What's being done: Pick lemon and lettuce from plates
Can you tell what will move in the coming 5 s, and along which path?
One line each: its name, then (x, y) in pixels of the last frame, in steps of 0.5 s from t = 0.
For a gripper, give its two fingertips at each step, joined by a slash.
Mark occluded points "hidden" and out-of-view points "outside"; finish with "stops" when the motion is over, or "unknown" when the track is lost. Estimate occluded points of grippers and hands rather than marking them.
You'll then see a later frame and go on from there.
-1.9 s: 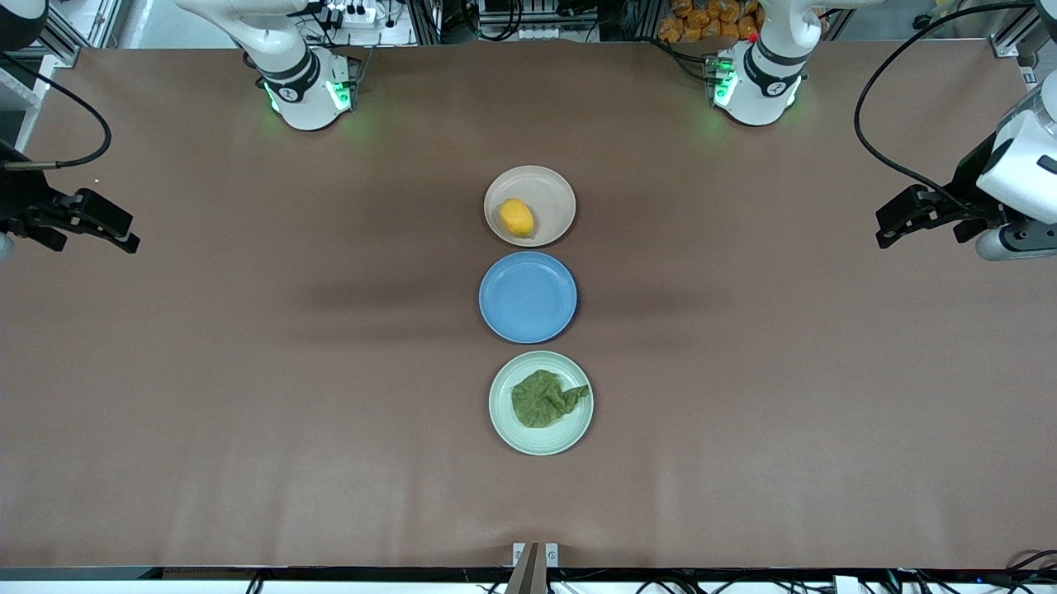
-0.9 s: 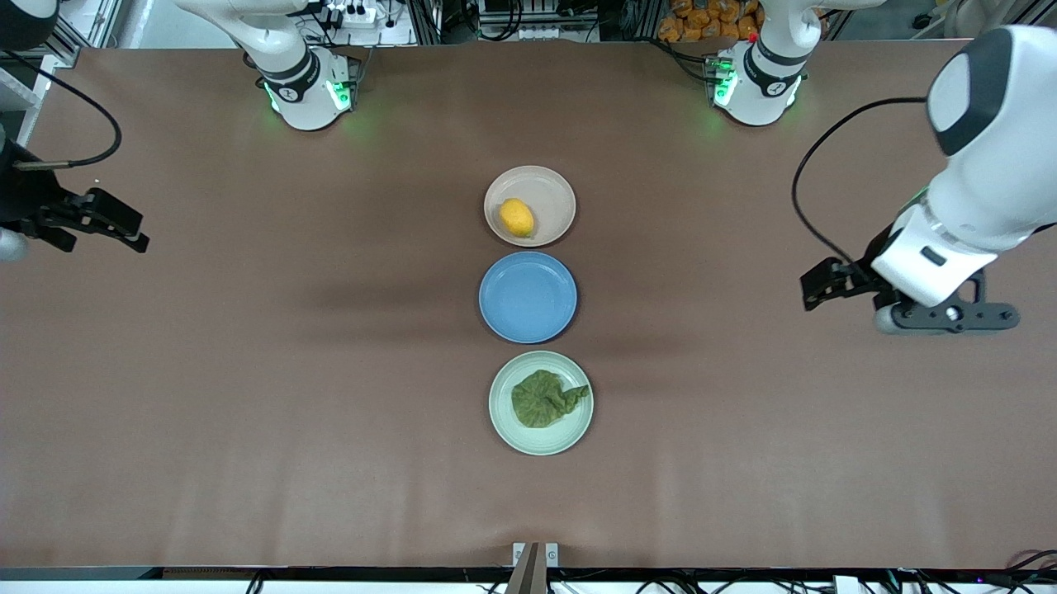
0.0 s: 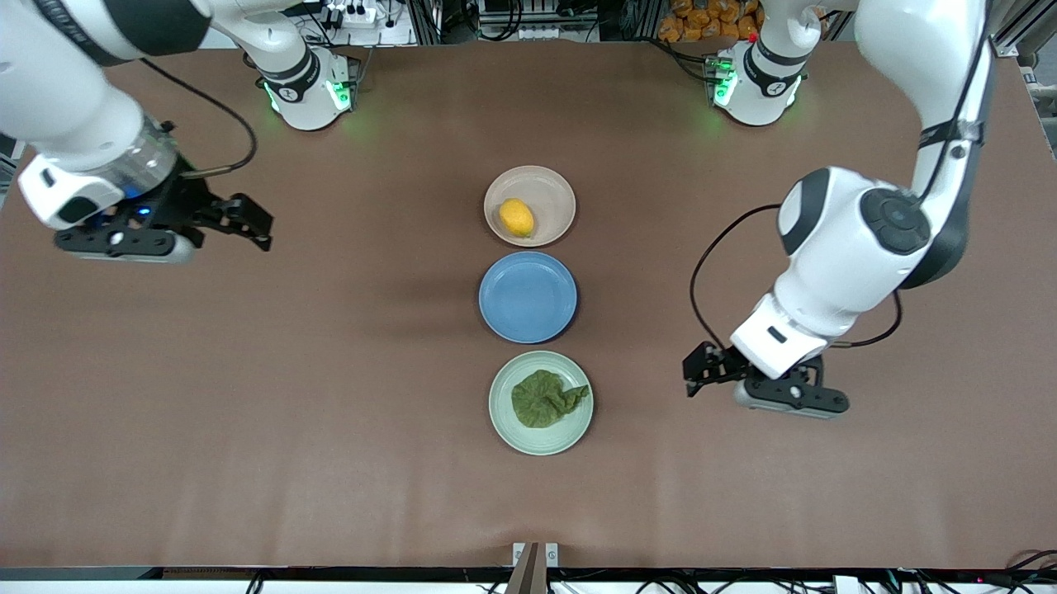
green lettuce leaf: (545, 398) (545, 398) (545, 398) (545, 398) (545, 398) (545, 398) (545, 398) (545, 398) (546, 400) (572, 407) (688, 400)
robot's left gripper: (691, 393)/(747, 403) (636, 414)/(689, 427) (592, 415)/(641, 430) (556, 404)/(602, 421) (542, 395)/(585, 413) (540, 394)/(582, 412) (537, 392)/(577, 410) (546, 400)/(565, 408) (558, 410)/(559, 411) (571, 413)/(572, 413) (690, 423)/(691, 423)
robot's right gripper: (204, 242)/(267, 245) (310, 212)/(370, 216) (373, 185)/(431, 186) (444, 170)/(498, 170) (483, 183)/(530, 179) (495, 195)/(539, 187) (492, 216)/(532, 204) (493, 221)/(532, 209) (492, 222)/(531, 210) (500, 223)/(529, 214) (504, 223)/(530, 215)

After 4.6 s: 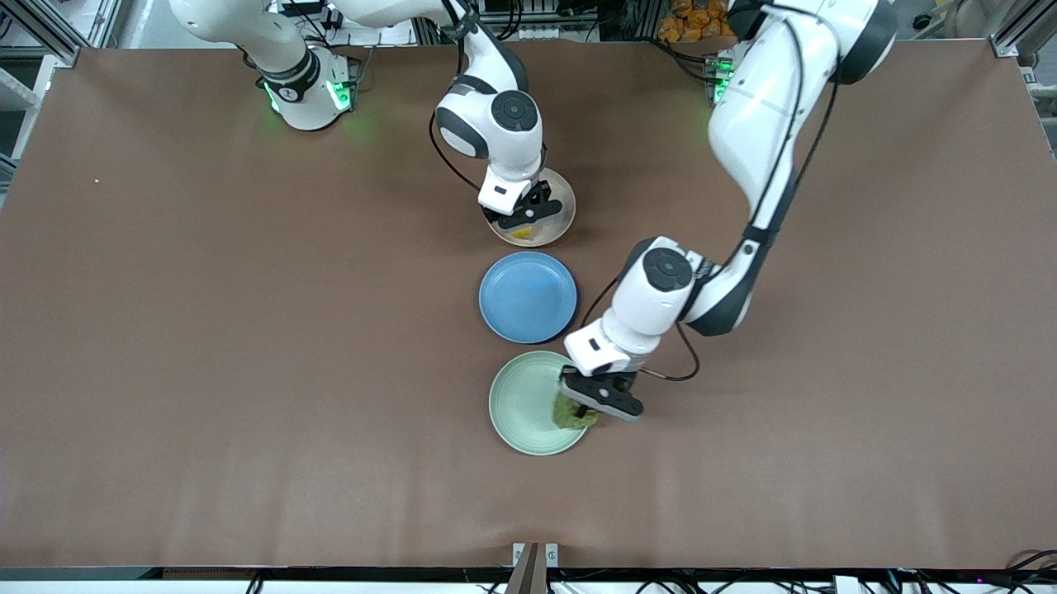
yellow lemon: (520, 223) (513, 226) (490, 238) (418, 273) (371, 297) (360, 306) (348, 314) stops
green lettuce leaf: (576, 408) (705, 398) (807, 387) (794, 373) (762, 370) (758, 371) stops
robot's left gripper: (578, 413)/(578, 414) (714, 426)/(715, 426) (842, 403)/(843, 403) (805, 384)/(805, 384) (773, 384)/(785, 382) (773, 399)/(822, 394) (843, 362)/(903, 354) (883, 309)/(949, 300) (896, 277)/(966, 267) (910, 249)/(982, 239) (915, 225)/(990, 215)
robot's right gripper: (502, 223)/(528, 215) (504, 223)/(531, 215) (472, 233)/(501, 225) (384, 282)/(414, 273) (345, 297)/(375, 291) (324, 312)/(353, 308) (313, 315)/(356, 310) (290, 313)/(337, 307) (230, 297)/(286, 291) (216, 281)/(274, 274) (193, 282)/(253, 277)

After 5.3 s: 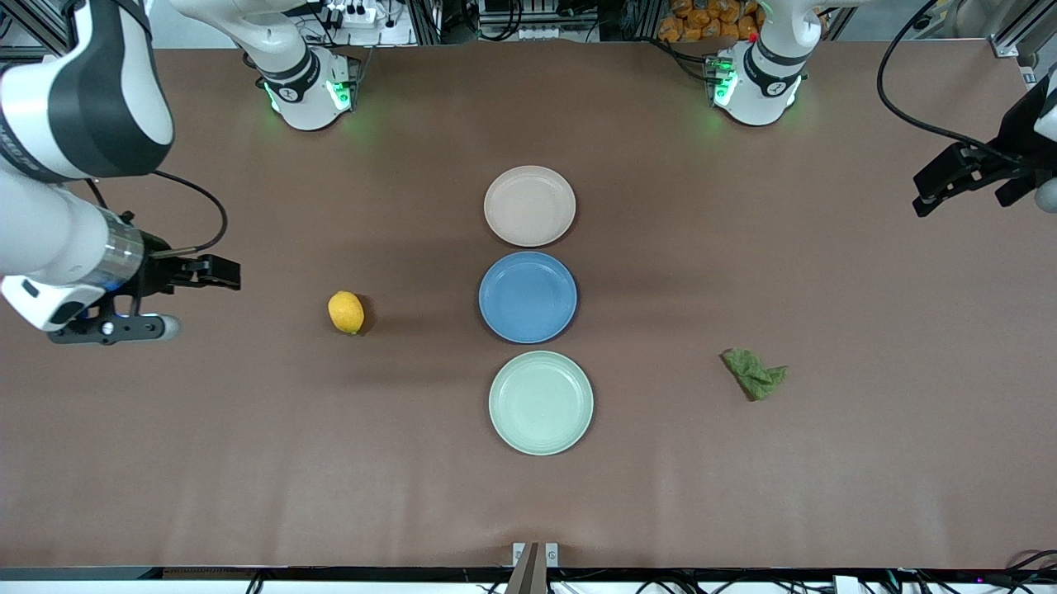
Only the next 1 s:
robot's right gripper: (174, 287)/(235, 283) (147, 279)/(212, 276) (115, 248)/(183, 246)

